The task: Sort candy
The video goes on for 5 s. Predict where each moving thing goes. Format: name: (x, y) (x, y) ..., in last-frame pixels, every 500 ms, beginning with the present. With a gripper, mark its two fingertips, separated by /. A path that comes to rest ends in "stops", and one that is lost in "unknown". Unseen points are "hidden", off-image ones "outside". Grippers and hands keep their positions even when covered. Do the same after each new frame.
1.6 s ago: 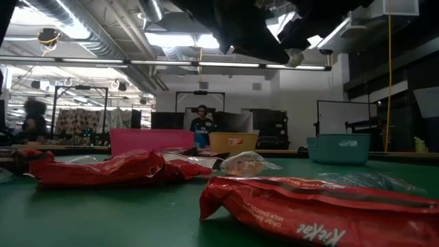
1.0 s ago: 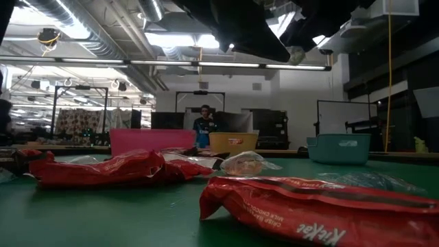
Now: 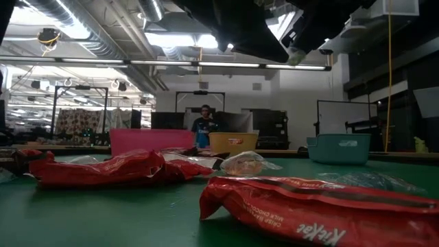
green candy in clear wrapper: (296, 56) (313, 82) (331, 108) (330, 106) (331, 106) hidden hidden hidden hidden hidden hidden
red KitKat bar: (184, 164) (184, 164) (184, 164) (184, 164) (184, 164) (184, 164) (183, 164) (186, 163) (201, 145) (227, 105) (193, 89)
robot's left gripper: (285, 58)/(286, 57) (281, 61)/(289, 57) (279, 63)/(287, 59) (280, 64)/(287, 60) (229, 112)/(228, 104) (187, 145)/(179, 142) (178, 163)/(168, 164) (181, 167)/(173, 168) (189, 157)/(187, 157) (226, 110)/(227, 108) (193, 85)/(194, 85)
robot's right gripper: (294, 48)/(293, 49) (301, 83)/(300, 83) (327, 97)/(327, 97) (325, 95)/(325, 95) (329, 97)/(326, 95) (333, 100)/(324, 95) stops

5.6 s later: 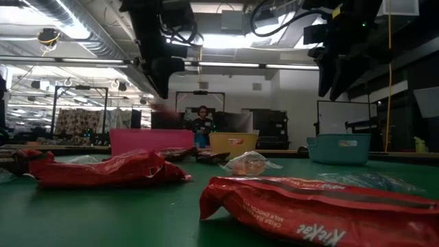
orange candy in clear wrapper: (250, 165) (250, 165) (250, 165) (250, 165) (249, 164) (248, 163) (248, 161) (257, 152) (294, 119) (329, 114) (339, 123)
robot's right gripper: (331, 99)/(321, 96) (301, 79)/(292, 81) (280, 54)/(265, 63) (278, 119)/(257, 119) (269, 161)/(248, 157) (274, 173)/(250, 170) (271, 173)/(252, 171) (266, 157)/(253, 155) (297, 109)/(286, 107) (346, 109)/(335, 109) (352, 124)/(345, 124)

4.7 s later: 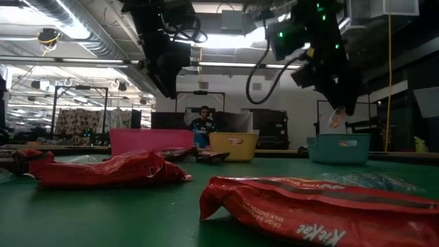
orange candy in clear wrapper: (337, 118) (341, 127) hidden hidden hidden hidden hidden hidden hidden hidden hidden
red KitKat bar: (147, 171) (147, 171) (147, 171) (147, 171) (147, 171) (147, 171) (148, 170) (154, 168) (179, 160) (214, 116) (204, 91)
robot's left gripper: (170, 97)/(174, 98) (171, 96)/(176, 98) (180, 94)/(183, 92) (184, 67)/(182, 58) (160, 37)/(149, 22) (143, 50)/(127, 35) (147, 142)/(130, 145) (155, 175)/(140, 183) (171, 168)/(165, 172) (241, 106)/(243, 106) (200, 92)/(200, 95)
robot's right gripper: (351, 115)/(342, 115) (352, 124)/(345, 124) (352, 125)/(340, 124) (351, 125)/(337, 125) (351, 125)/(337, 125) (347, 126)/(335, 125) (341, 128)/(329, 126) (341, 128)/(329, 126) (332, 112)/(322, 112) (355, 92)/(334, 96) (351, 64)/(334, 72)

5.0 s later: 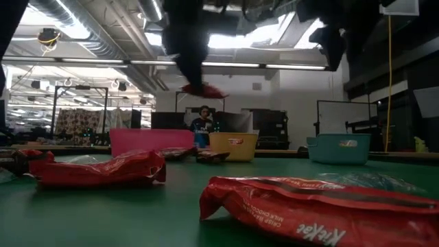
red KitKat bar: (204, 91) (172, 101) hidden hidden hidden hidden hidden hidden hidden hidden hidden
brown wrapped chocolate bar: (212, 156) (212, 156) (212, 156) (212, 156) (212, 156) (212, 157) (213, 157) (213, 158) (215, 155) (274, 160) (296, 162)
robot's left gripper: (200, 92)/(200, 95) (169, 99)/(168, 102) (165, 104)/(165, 108) (199, 109)/(200, 110) (224, 114)/(216, 116) (218, 145)/(208, 151) (221, 152)/(212, 159) (223, 159)/(214, 166) (223, 158)/(219, 162) (262, 110)/(261, 114) (269, 106)/(271, 107)
robot's right gripper: (351, 64)/(334, 72) (347, 58)/(332, 67) (347, 58)/(332, 67) (347, 58)/(332, 67) (347, 58)/(332, 67) (348, 53)/(332, 65) (341, 47)/(326, 62) (342, 47)/(326, 62) (363, 33)/(338, 52) (389, 14)/(352, 38) (389, 12)/(351, 36)

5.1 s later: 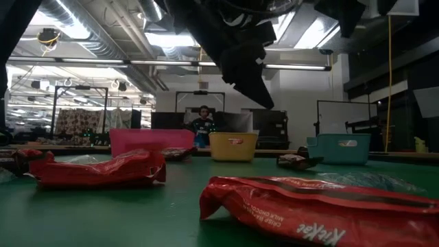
brown wrapped chocolate bar: (298, 162) (298, 162) (298, 162) (298, 161) (297, 159) (280, 143) (254, 119) (227, 94) (231, 100) (232, 121) (232, 133)
robot's left gripper: (270, 106)/(272, 106) (243, 77)/(245, 76) (221, 68)/(222, 66) (223, 69)/(223, 67) (223, 68)/(224, 66) (207, 53)/(206, 51) (163, 57)/(161, 54) (121, 89)/(118, 86) (122, 86)/(119, 82) (119, 88)/(117, 84) (61, 98)/(58, 93)
robot's right gripper: (383, 14)/(347, 37) (351, 37)/(331, 54) (292, 101)/(305, 113) (285, 136)/(302, 142) (287, 169)/(304, 170) (290, 169)/(298, 169) (239, 118)/(244, 121) (222, 100)/(225, 99) (231, 109)/(233, 108) stops

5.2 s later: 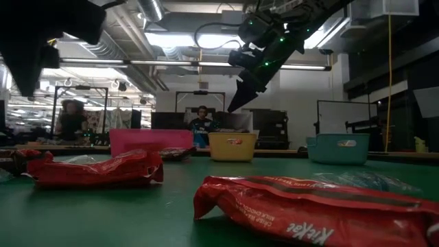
red KitKat bar: (22, 158) (21, 158) (21, 158) (28, 155) (40, 151) (52, 147) (95, 132) (146, 114) hidden hidden hidden
robot's left gripper: (26, 96)/(22, 89) (22, 110)/(19, 102) (22, 148)/(18, 148) (16, 171)/(10, 177) (19, 172)/(17, 175) (62, 163)/(63, 164) (146, 131)/(147, 131) (177, 106)/(178, 108) (168, 110)/(170, 112) (166, 111)/(169, 114) (159, 113)/(162, 114)
robot's right gripper: (229, 111)/(233, 109) (229, 111)/(233, 109) (229, 111)/(233, 110) (231, 113)/(235, 112) (251, 117)/(252, 117) (271, 86)/(266, 91) (293, 74)/(279, 83) (308, 69)/(289, 80) stops

